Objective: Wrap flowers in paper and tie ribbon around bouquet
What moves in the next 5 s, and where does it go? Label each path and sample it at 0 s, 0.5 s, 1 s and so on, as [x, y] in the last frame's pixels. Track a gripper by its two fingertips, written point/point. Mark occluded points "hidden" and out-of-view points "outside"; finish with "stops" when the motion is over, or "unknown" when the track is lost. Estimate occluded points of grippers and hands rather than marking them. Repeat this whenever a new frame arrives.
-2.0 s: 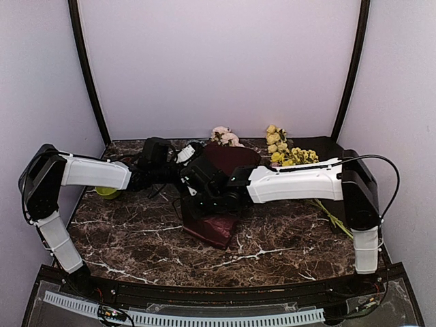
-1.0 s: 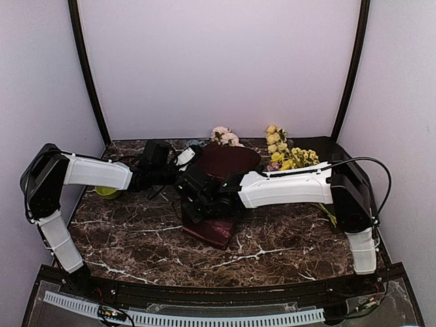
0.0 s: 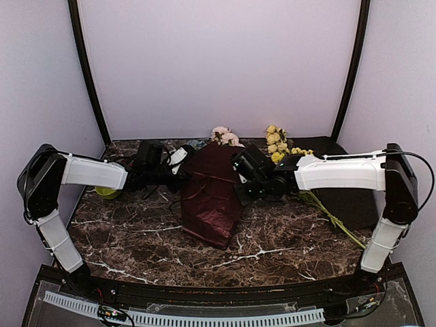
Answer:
thin dark red ribbon: [203, 183] [204, 181] [197, 186] [196, 187] [196, 187] [200, 186] [206, 185] [211, 186] [215, 189] stops
robot's left gripper: [191, 176]/[191, 177] [190, 179]/[190, 180] [191, 181]/[191, 181] [191, 180]/[191, 180] [191, 180]/[191, 180] [188, 180]/[189, 180] [186, 179]/[187, 180] [172, 177]/[172, 178] [174, 183]/[174, 183] stops
robot's right gripper: [241, 192]/[242, 191] [251, 199]/[252, 199] [186, 200]/[198, 195] [193, 203]/[205, 197] [204, 199]/[206, 198] [213, 196]/[214, 196] [245, 189]/[245, 189] [273, 188]/[273, 188] [258, 220]/[259, 219] [249, 219]/[262, 213] [247, 210]/[250, 208]

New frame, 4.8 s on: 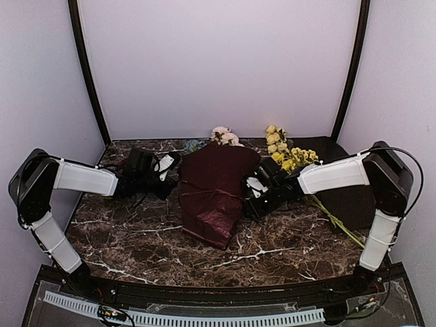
bouquet in burgundy paper: [216, 186] [216, 186] [216, 185] [218, 175] [219, 168] [218, 173] [218, 175] [217, 177] [218, 183] [217, 197] [217, 198]
thin dark red ribbon: [215, 191] [217, 190] [214, 187] [219, 188] [223, 190] [222, 196] [221, 198] [217, 196] [232, 203] [229, 220] [228, 221]
robot's left gripper: [176, 184]/[177, 184] [173, 182]/[174, 183] [175, 178]/[176, 178] [179, 166]/[179, 167] [132, 201]/[133, 201] [125, 205]/[125, 204] [123, 194]/[123, 194] [168, 162]/[168, 162] [208, 186]/[209, 187] [211, 175]/[211, 176] [210, 168]/[211, 169]
robot's right gripper: [245, 215]/[257, 209] [258, 203]/[258, 203] [254, 164]/[255, 164] [253, 158]/[253, 158] [328, 193]/[328, 193] [331, 196]/[331, 196] [322, 182]/[322, 182] [251, 153]/[251, 153] [257, 186]/[258, 186] [264, 194]/[279, 185] [214, 215]/[218, 203]

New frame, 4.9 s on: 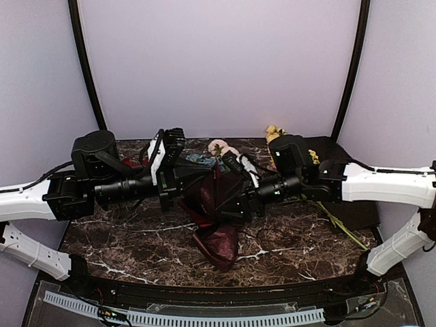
thin dark red ribbon: [228, 221] [228, 221] [225, 222] [221, 225] [219, 227] stops
robot's left gripper: [211, 169]/[211, 170] [208, 166]/[208, 167] [193, 183]/[193, 183] [182, 222]/[194, 245] [201, 209]/[208, 229] [212, 209]/[215, 228] [217, 209]/[220, 218] [222, 216]/[222, 217] stops
robot's right gripper: [217, 213]/[222, 201] [210, 211]/[212, 207] [218, 205]/[218, 205] [220, 206]/[220, 206] [220, 207]/[221, 207] [221, 203]/[221, 203] [221, 203]/[221, 203] [221, 203]/[221, 203] [258, 207]/[266, 205] [260, 244]/[270, 240] [264, 246]/[264, 245]

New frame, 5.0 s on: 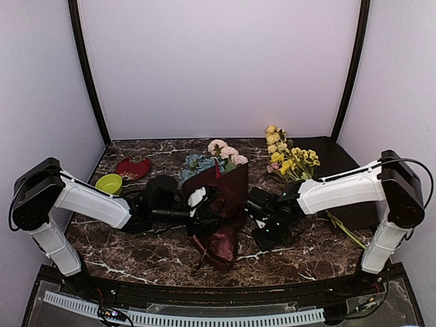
thin dark red ribbon: [219, 229] [222, 205] [211, 215] [213, 219] [215, 223] [217, 227] [217, 229] [223, 223] [219, 218] stops
robot's left gripper: [222, 217]/[222, 218] [223, 219]/[223, 219] [224, 219]/[224, 220] [224, 220]/[224, 220] [225, 219]/[225, 219] [225, 219]/[225, 219] [223, 218]/[226, 225] [200, 192]/[210, 211] [160, 207]/[172, 213] [173, 206]/[174, 207] [178, 196]/[178, 197]
robot's right gripper: [264, 245]/[264, 245] [201, 138]/[201, 138] [147, 179]/[148, 179] [142, 175]/[167, 158] [227, 157]/[240, 151] [223, 210]/[233, 201] [224, 206]/[224, 206] [225, 203]/[226, 202] [224, 199]/[224, 199] [224, 200]/[224, 200] [221, 196]/[221, 196]

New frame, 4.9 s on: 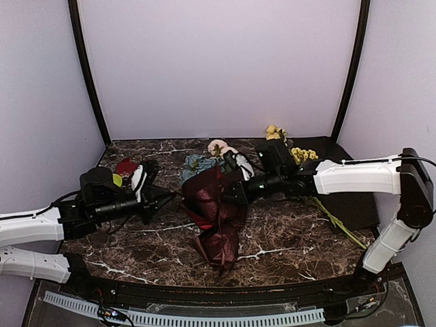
thin dark red ribbon: [218, 217] [226, 226] [234, 235] [237, 232] stops
robot's left gripper: [174, 192]/[175, 193] [231, 238]/[231, 238] [267, 231]/[266, 246] [227, 199]/[232, 222] [210, 195]/[220, 212] [220, 203]/[223, 208] [222, 208]/[222, 208] [221, 208]/[221, 209] [221, 209]/[221, 210] [217, 216]/[217, 217] [211, 210]/[215, 222]
robot's right gripper: [221, 197]/[221, 197] [222, 193]/[222, 193] [224, 195]/[224, 195] [222, 193]/[222, 193] [215, 198]/[215, 198] [217, 202]/[217, 202] [220, 202]/[228, 197] [246, 230]/[255, 226] [250, 234]/[251, 234] [241, 222]/[241, 222] [230, 223]/[230, 223]

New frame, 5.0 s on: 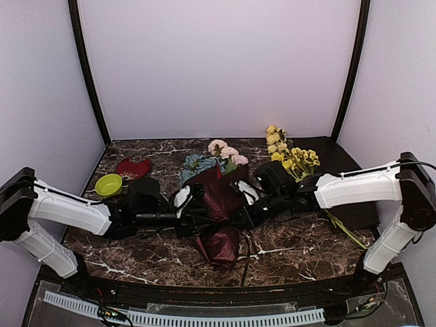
thin dark red ribbon: [236, 231] [234, 231] [233, 232] [232, 232] [232, 232] [231, 232] [228, 232] stops
robot's left gripper: [210, 209]/[215, 222] [208, 200]/[210, 205] [214, 216]/[216, 220] [213, 220]/[214, 222] [213, 216]/[214, 218] [216, 215]/[216, 216] [218, 214]/[219, 215] [218, 217]/[219, 223] [206, 207]/[209, 218] [205, 209]/[208, 218] [208, 214]/[210, 221]
robot's right gripper: [229, 224]/[230, 224] [228, 226]/[228, 226] [230, 226]/[230, 226] [228, 227]/[229, 227] [227, 230]/[228, 230] [227, 229]/[227, 229] [218, 222]/[218, 222] [216, 221]/[216, 221] [215, 219]/[215, 219] stops

